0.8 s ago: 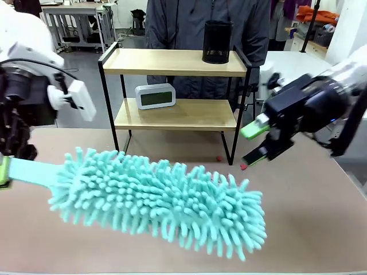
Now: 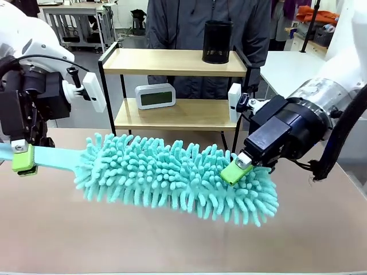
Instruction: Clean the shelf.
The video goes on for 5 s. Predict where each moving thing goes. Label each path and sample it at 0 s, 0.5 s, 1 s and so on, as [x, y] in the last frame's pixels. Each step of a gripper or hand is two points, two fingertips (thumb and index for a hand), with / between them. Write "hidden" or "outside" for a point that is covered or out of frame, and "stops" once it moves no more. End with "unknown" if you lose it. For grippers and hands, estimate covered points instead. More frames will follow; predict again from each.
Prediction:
turquoise microfiber duster: [162, 176] [162, 178] [162, 181] [163, 183] [172, 182] [236, 127] [314, 58] [355, 33] [342, 80] [334, 110] [332, 107]
human hand: outside outside outside outside outside outside outside [240, 113]/[241, 119] [271, 97]/[264, 104] [307, 85]/[292, 101] [303, 81]/[292, 91]
robot's left gripper: [22, 171]/[27, 175] [22, 174]/[27, 178] [22, 174]/[26, 178] [18, 168]/[31, 181] [19, 154]/[39, 173] outside/[7, 127] outside/[6, 99] stops
robot's right gripper: [227, 202]/[223, 180] [220, 202]/[218, 194] [221, 203]/[221, 202] [222, 206]/[221, 203] [224, 205]/[224, 201] [292, 175]/[295, 170] outside outside [357, 114]/[361, 108] [348, 123]/[351, 118] [345, 122]/[348, 116]

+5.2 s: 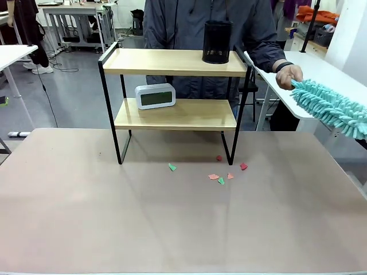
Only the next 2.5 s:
turquoise microfiber duster: [331, 107] [330, 105] [323, 98] [288, 47] [237, 15] [224, 12]
human hand: [299, 80]/[292, 87] [298, 78]/[291, 85] [289, 76]/[283, 83] [261, 66]/[258, 73] outside outside
robot's left gripper: outside/[5, 99] outside/[5, 99] outside/[5, 99] outside/[6, 100] [36, 101]/[58, 130] [50, 110]/[68, 138]
robot's right gripper: [344, 121]/[347, 116] [342, 132]/[355, 106] [342, 128]/[355, 103] [343, 132]/[361, 97] [297, 138]/[305, 103] [280, 145]/[285, 112]

